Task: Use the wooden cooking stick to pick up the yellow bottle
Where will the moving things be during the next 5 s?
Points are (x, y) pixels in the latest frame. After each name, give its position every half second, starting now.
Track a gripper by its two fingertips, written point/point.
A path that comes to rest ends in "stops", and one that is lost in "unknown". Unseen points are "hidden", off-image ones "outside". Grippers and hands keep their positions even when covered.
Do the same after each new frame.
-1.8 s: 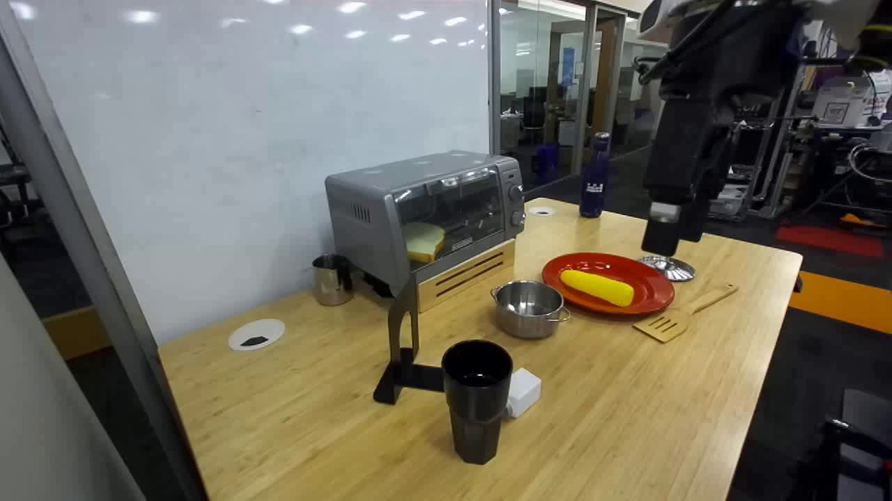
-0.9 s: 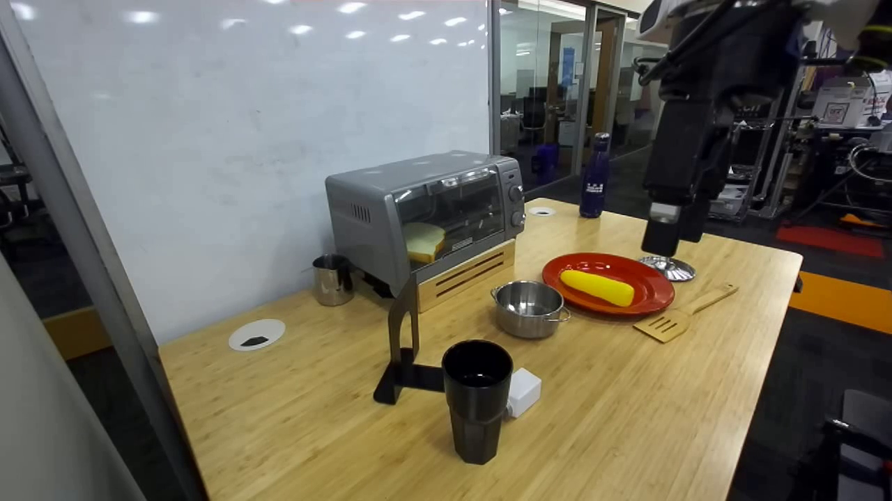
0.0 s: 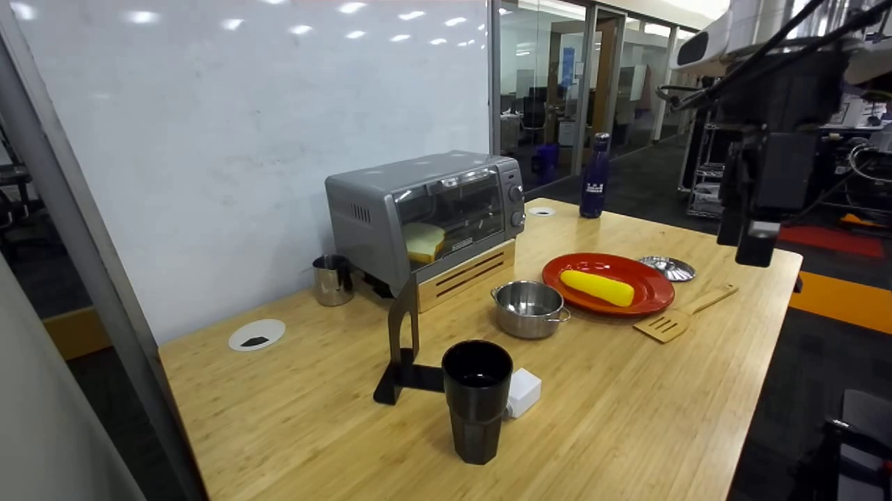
gripper: (726, 243)/(748, 262) (780, 214)/(813, 234) (783, 211)/(817, 231) (782, 212)/(815, 232) (757, 223)/(786, 243) (753, 241)/(783, 257) (750, 240)/(781, 256) (739, 248)/(772, 266) (724, 264)/(763, 285) (716, 268)/(762, 288) (708, 270)/(755, 291)

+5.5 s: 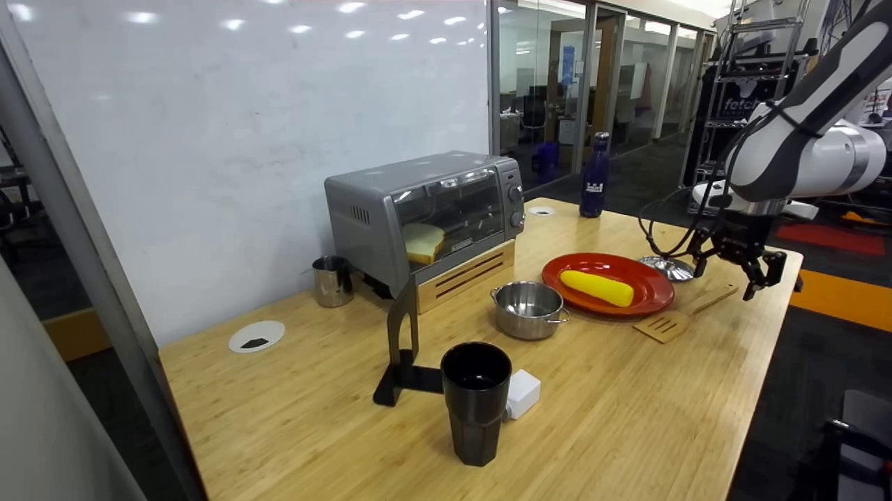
gripper: (699, 276)/(745, 296) (689, 277)/(734, 296) (679, 282)/(723, 301) (677, 284)/(721, 302) (684, 288)/(728, 307) (694, 294)/(726, 308) (713, 299)/(723, 304) (724, 291)/(725, 292) (715, 285)/(740, 297) (710, 286)/(756, 308) (716, 298)/(750, 315)

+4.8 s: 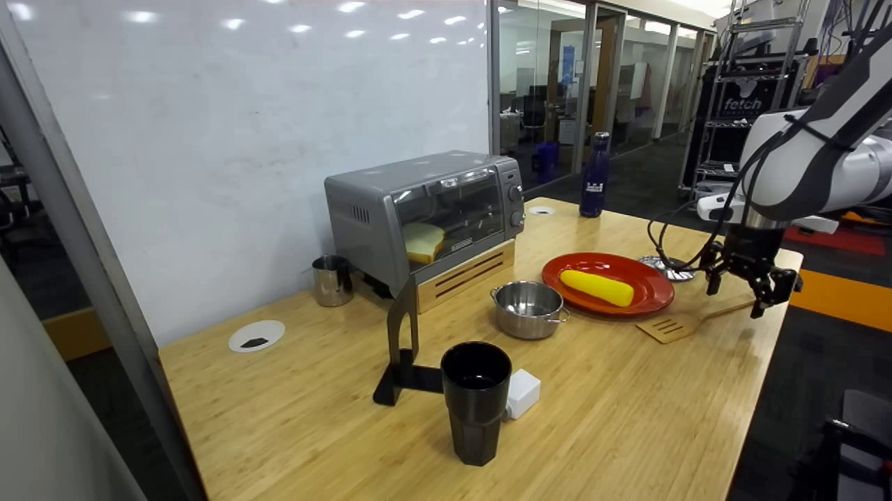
wooden slotted spatula: (695, 319) (695, 319) (720, 323) (710, 302) (677, 264) (644, 226) (595, 202) (578, 233) (567, 251) (568, 270) (569, 277)
gripper: (712, 292)/(755, 314) (722, 302)/(741, 312) (732, 302)/(745, 308) (791, 298)/(810, 300) (755, 268)/(770, 270) (683, 234)/(687, 234) (622, 211)/(616, 206) (603, 249)/(593, 242) (581, 254)/(570, 243) (590, 282)/(579, 271) (588, 286)/(577, 276)

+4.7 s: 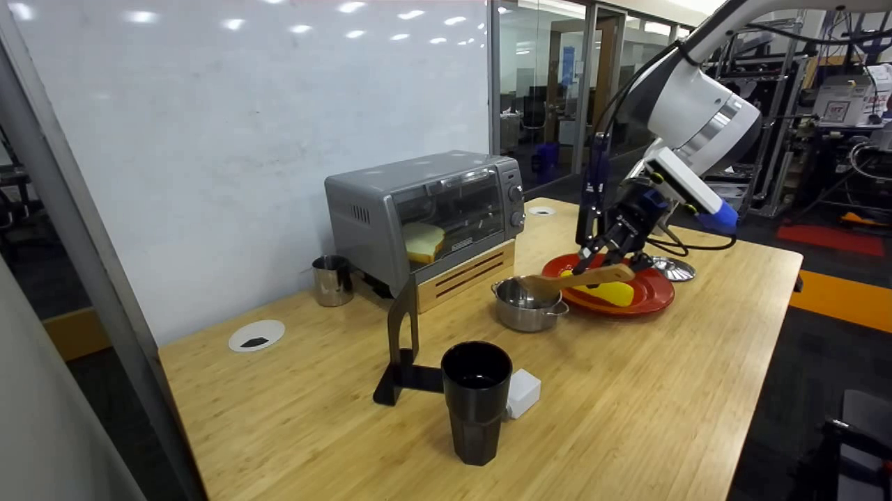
wooden slotted spatula: (573, 281) (567, 273) (585, 256) (601, 259) (609, 259) (603, 251) (593, 236) (597, 239) (615, 263) (631, 285) (612, 283)
gripper: (593, 289)/(581, 278) (585, 281)/(573, 271) (604, 263)/(592, 254) (629, 269)/(617, 260) (630, 270)/(617, 261) (615, 258)/(603, 247) (593, 234)/(581, 221) (611, 241)/(598, 228) (639, 272)/(623, 262) (645, 290)/(629, 283) (618, 287)/(602, 280)

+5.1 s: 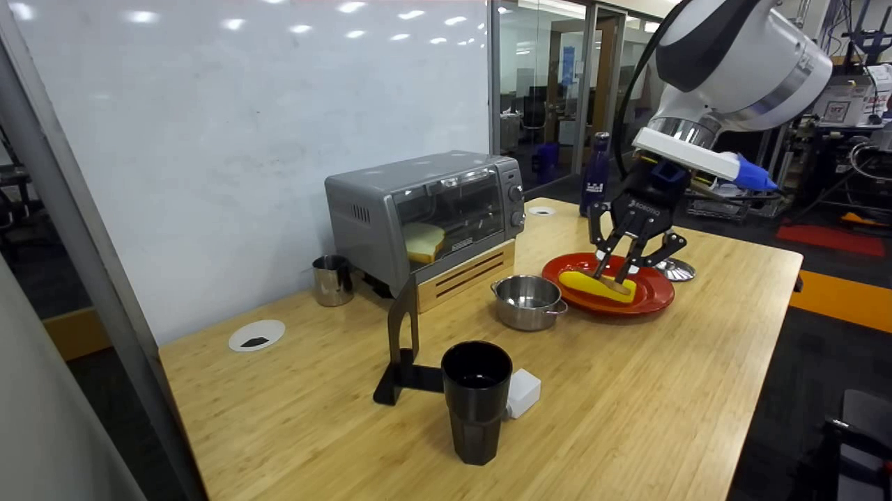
wooden slotted spatula: (609, 283) (598, 289) (595, 293) (606, 296) (616, 299) (627, 305) (635, 309) (643, 313) (651, 307) (650, 294) (637, 287)
gripper: (615, 287)/(599, 280) (604, 297)/(590, 289) (607, 301)/(593, 293) (611, 299)/(597, 291) (620, 304)/(606, 296) (641, 320)/(626, 313) (654, 324)/(638, 320) (660, 321)/(644, 318) (674, 314)/(659, 311) (671, 300)/(655, 296) (654, 296)/(639, 288)

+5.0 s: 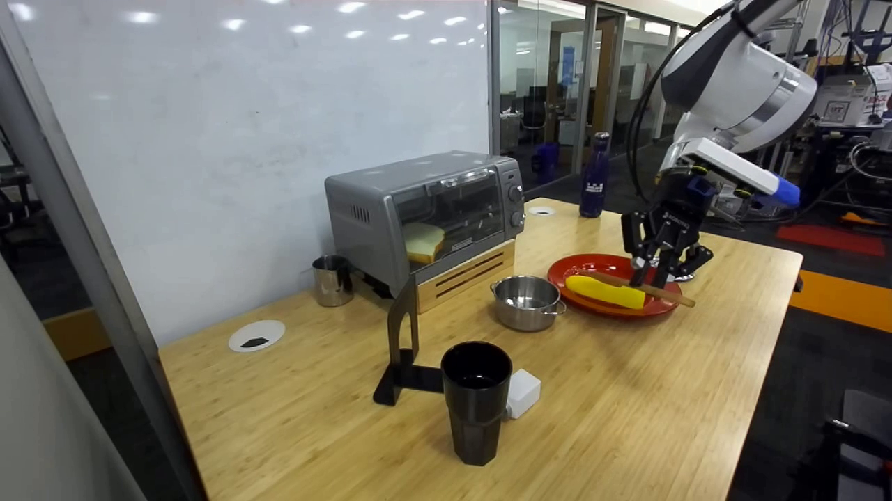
wooden slotted spatula: (637, 287) (613, 284) (602, 280) (618, 283) (638, 279) (642, 280) (648, 287) (660, 296) (686, 293) (695, 289) (687, 286)
gripper: (654, 296)/(639, 288) (630, 295)/(616, 286) (621, 292)/(607, 282) (636, 296)/(623, 285) (657, 287)/(644, 275) (665, 284)/(651, 271) (664, 301)/(651, 288) (683, 305)/(668, 295) (717, 297)/(701, 291) (722, 294)/(706, 289) (713, 289)/(697, 285)

